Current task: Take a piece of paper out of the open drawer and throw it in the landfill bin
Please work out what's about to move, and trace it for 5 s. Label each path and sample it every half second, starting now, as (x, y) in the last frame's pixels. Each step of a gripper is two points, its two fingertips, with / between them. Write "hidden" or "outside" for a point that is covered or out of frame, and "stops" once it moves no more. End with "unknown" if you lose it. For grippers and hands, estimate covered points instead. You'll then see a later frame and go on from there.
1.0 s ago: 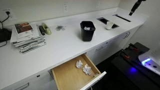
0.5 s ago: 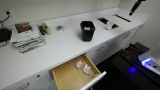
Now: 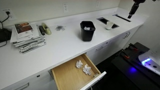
crumpled white paper: (79, 64) (79, 64) (79, 64) (79, 64) (79, 64) (79, 64) (79, 64) (79, 64) (79, 65) (76, 67) (76, 70)
gripper: (130, 14)/(129, 18) (123, 23)/(127, 29) (107, 35)/(112, 43) (98, 47)/(104, 55) (97, 47)/(104, 55) (91, 54)/(97, 63) (85, 61)/(90, 69) (81, 60)/(83, 69) (80, 65)/(81, 69) (79, 67)/(79, 68) (80, 73)/(80, 73)

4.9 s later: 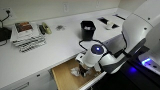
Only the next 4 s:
crumpled white paper: (76, 72) (80, 60) (85, 47) (90, 31) (93, 20) hidden hidden hidden hidden
gripper: (80, 72)/(80, 73) (83, 69)/(84, 69) (90, 47)/(90, 48) (97, 27)/(97, 27) (97, 21)/(97, 21) (93, 25)/(93, 25) (93, 25)/(92, 29) (96, 24)/(95, 30) (107, 20)/(106, 28)

